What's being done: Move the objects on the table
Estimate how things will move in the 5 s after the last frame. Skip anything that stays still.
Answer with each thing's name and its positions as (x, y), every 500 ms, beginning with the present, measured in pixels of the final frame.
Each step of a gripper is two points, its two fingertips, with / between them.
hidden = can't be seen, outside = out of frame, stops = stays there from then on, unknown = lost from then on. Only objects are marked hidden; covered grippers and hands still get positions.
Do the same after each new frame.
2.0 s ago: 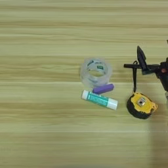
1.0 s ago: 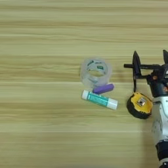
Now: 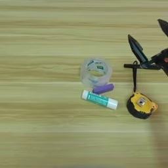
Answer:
green and white glue stick: (100, 100) (100, 100) (100, 100) (100, 100) (100, 100) (99, 100) (99, 100) (99, 100) (92, 94) (101, 62) (115, 61)
black robot gripper: (129, 34)/(158, 19) (120, 69)/(137, 47) (111, 103)/(115, 75) (108, 118)/(110, 89) (107, 122)/(109, 97) (104, 113)/(106, 97) (103, 106)/(104, 96) (103, 106)/(104, 96) (96, 102)/(98, 91) (102, 70)/(107, 61) (115, 68)/(120, 60)

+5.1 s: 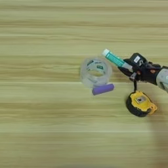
green and white glue stick: (117, 61) (119, 73) (119, 76) stops
yellow and black tape measure: (141, 104) (141, 104) (141, 107) (142, 112) stops
black robot gripper: (118, 67)/(123, 60) (119, 79)/(124, 71) (119, 81)/(124, 73) (116, 84)/(126, 67) (113, 71)/(128, 52) (122, 56)/(141, 41) (133, 53)/(152, 41) (138, 56)/(155, 43) (139, 69)/(154, 54) (140, 75)/(154, 61) (139, 74)/(152, 59)

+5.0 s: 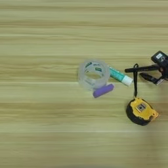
black marker pen: (143, 69) (143, 69) (143, 69) (142, 71) (142, 72) (137, 70) (130, 66) (121, 67) (111, 72) (101, 77) (99, 88)
black robot gripper: (139, 74)/(152, 59) (139, 75)/(151, 60) (139, 76)/(150, 64) (142, 76)/(149, 68) (144, 76)/(147, 71) (139, 74)/(142, 69) (132, 70)/(135, 65) (124, 72)/(126, 66) (114, 77)/(116, 71) (105, 82)/(106, 75) (102, 93)/(103, 86)

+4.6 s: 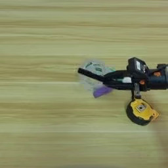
black marker pen: (99, 78) (99, 91) (99, 104) (100, 113) (101, 118) stops
black robot gripper: (103, 83)/(104, 76) (102, 96)/(103, 88) (102, 108)/(102, 101) (102, 117)/(102, 110) (102, 124)/(101, 113) (101, 128)/(99, 110) (92, 108)/(93, 78) (108, 90)/(114, 61) (120, 96)/(124, 68) (130, 108)/(131, 80) (133, 115)/(133, 86)

